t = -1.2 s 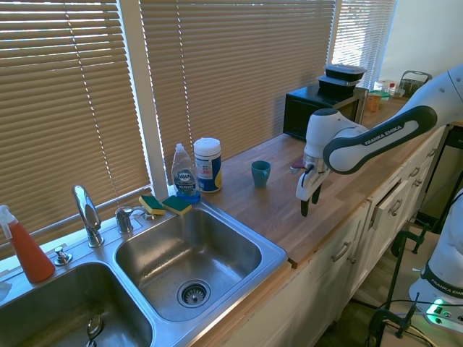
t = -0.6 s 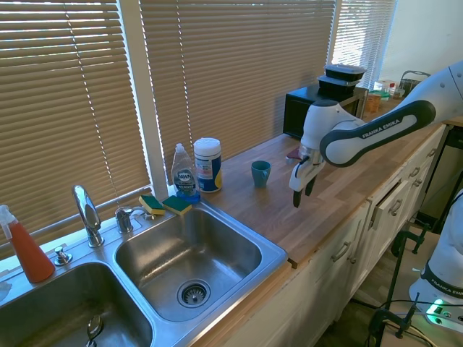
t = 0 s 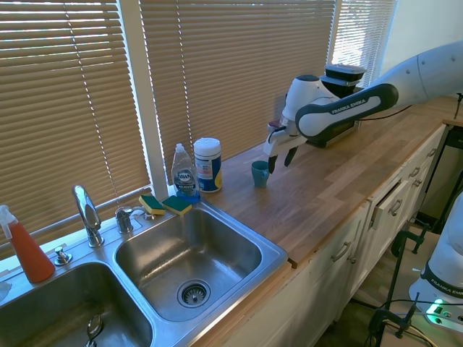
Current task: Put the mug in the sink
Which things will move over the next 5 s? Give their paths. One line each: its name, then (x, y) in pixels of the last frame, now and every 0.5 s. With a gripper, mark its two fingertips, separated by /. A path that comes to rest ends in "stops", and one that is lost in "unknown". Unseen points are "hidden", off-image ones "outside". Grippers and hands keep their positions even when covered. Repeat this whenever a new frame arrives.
teal mug: (260, 173) (260, 173) (260, 173) (260, 173) (260, 174) (260, 175) (259, 176) (251, 175) (237, 191) (223, 208) (206, 234)
gripper: (284, 167)/(269, 173) (268, 163)/(252, 168) (260, 171)/(244, 177) (259, 179)/(243, 185) (257, 181)/(245, 186) (254, 182)/(249, 184) (251, 181)/(250, 181) (246, 177)/(246, 178) (228, 199)/(228, 199) (219, 214)/(219, 214) (195, 246)/(195, 247)

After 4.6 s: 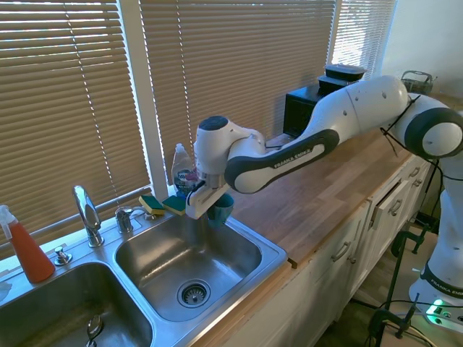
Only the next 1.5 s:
teal mug: (220, 210) (202, 240) (199, 251) (197, 262)
gripper: (214, 220)/(213, 220) (193, 251)/(193, 252) (193, 268)/(193, 268) (191, 272)/(191, 272)

